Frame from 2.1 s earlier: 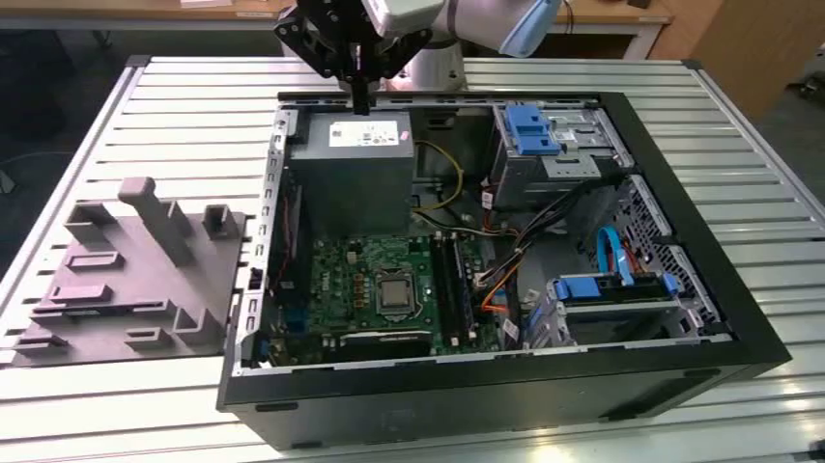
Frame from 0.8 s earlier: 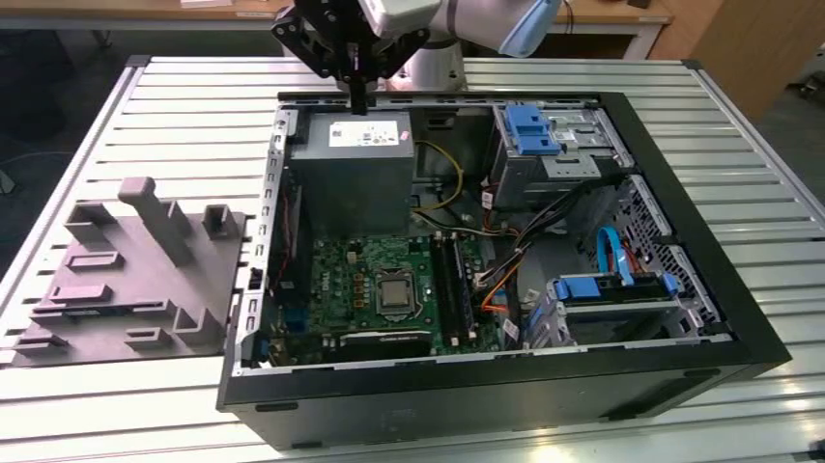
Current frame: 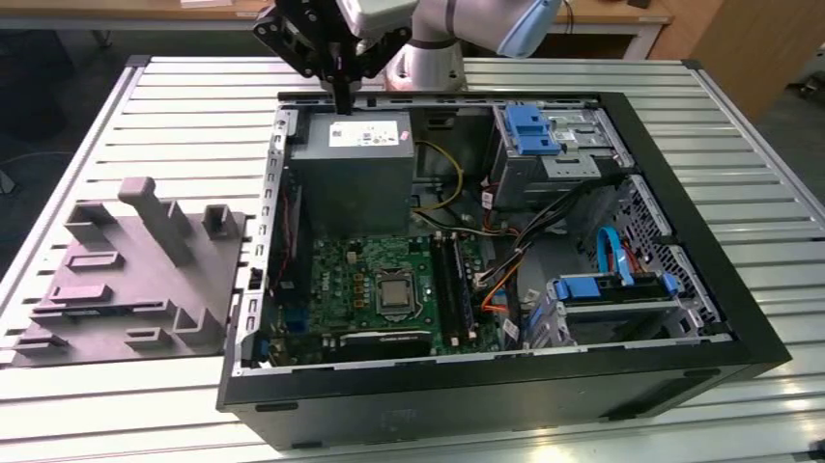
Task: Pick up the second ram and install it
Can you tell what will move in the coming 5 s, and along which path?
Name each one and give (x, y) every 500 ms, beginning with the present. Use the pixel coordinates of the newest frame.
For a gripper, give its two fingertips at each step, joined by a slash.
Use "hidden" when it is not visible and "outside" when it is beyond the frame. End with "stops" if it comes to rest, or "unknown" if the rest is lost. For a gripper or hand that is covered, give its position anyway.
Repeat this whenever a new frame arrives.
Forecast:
gripper: (348, 121)/(348, 121) (336, 121)/(336, 121) (324, 121)/(324, 121) (312, 120)/(312, 120) (299, 120)/(299, 120) (287, 120)/(287, 120) (276, 120)/(275, 120) (263, 121)/(263, 121) (250, 121)/(250, 121) (237, 121)/(237, 121) (223, 122)/(223, 122)

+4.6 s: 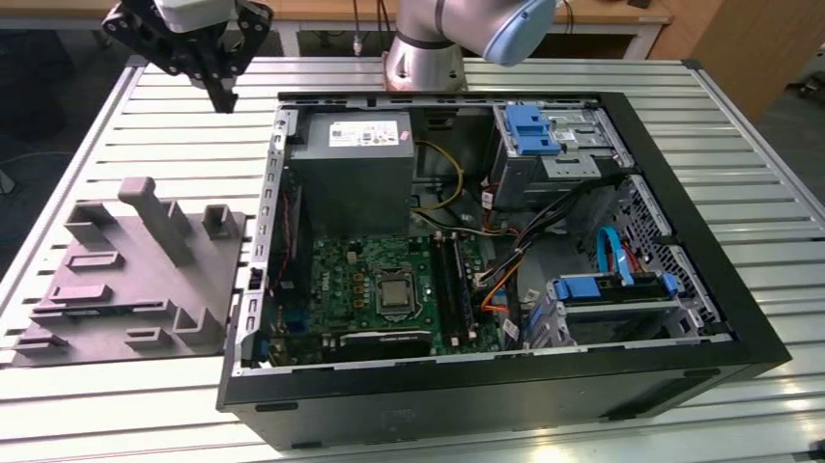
gripper: (235, 121)/(234, 121) (220, 122)/(220, 122) (206, 122)/(206, 122) (192, 122)/(192, 122) (177, 123)/(177, 123) (160, 123)/(159, 123) (140, 123)/(140, 123) (122, 125)/(122, 125) (112, 127)/(112, 127) (107, 132)/(107, 132) (103, 138)/(103, 138)

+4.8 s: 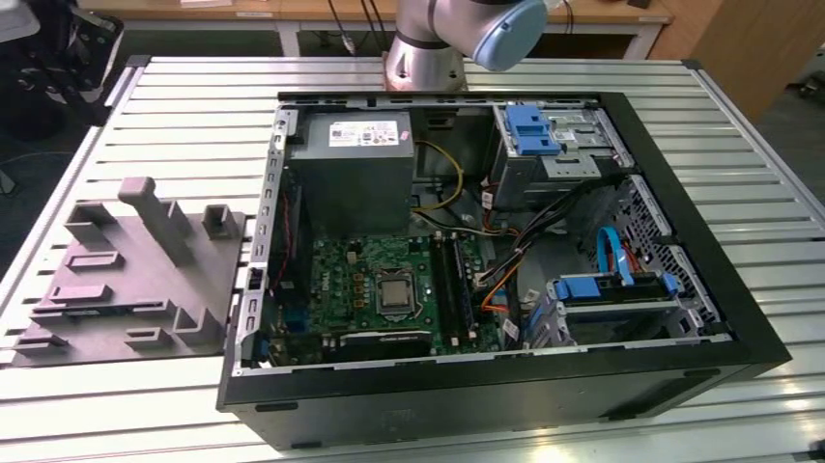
gripper: (105, 136)/(105, 136) (98, 142)/(98, 142) (88, 148)/(88, 148) (85, 150)/(85, 150) (85, 151)/(85, 151) (84, 158)/(83, 158) (81, 165)/(81, 165) (79, 171)/(79, 171) (77, 177)/(76, 177) (74, 183)/(74, 183) (71, 191)/(71, 191)

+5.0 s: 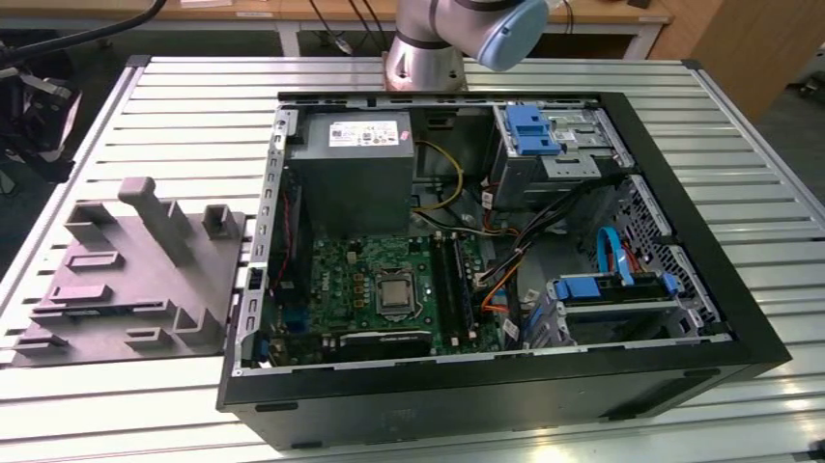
gripper: (71, 191)/(71, 191) (68, 197)/(68, 197) (66, 203)/(65, 203) (63, 209)/(62, 209) (60, 215)/(60, 215) (57, 221)/(56, 221) (54, 227)/(53, 227) (51, 232)/(51, 232) (49, 237)/(49, 237) (49, 245)/(49, 245) (51, 252)/(51, 252)

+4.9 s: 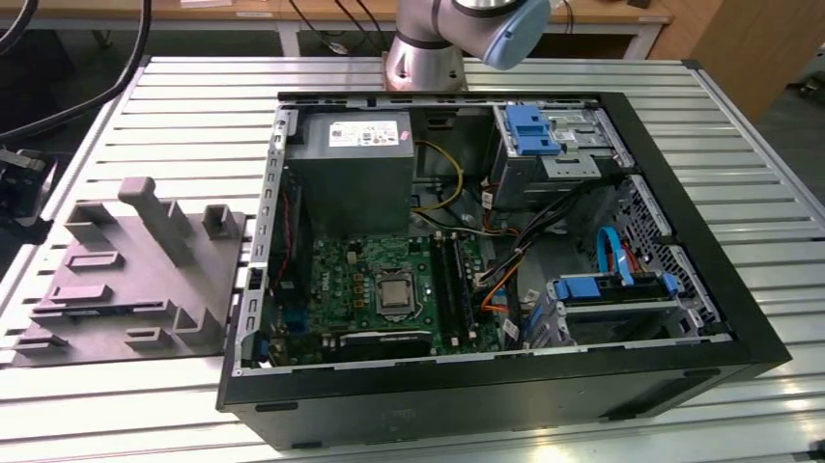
gripper: (51, 251)/(50, 251) (53, 257)/(53, 257) (55, 262)/(54, 262) (56, 267)/(56, 267) (57, 273)/(57, 273) (60, 278)/(59, 278) (64, 283)/(64, 283) (69, 287)/(69, 287) (73, 290)/(72, 290) stops

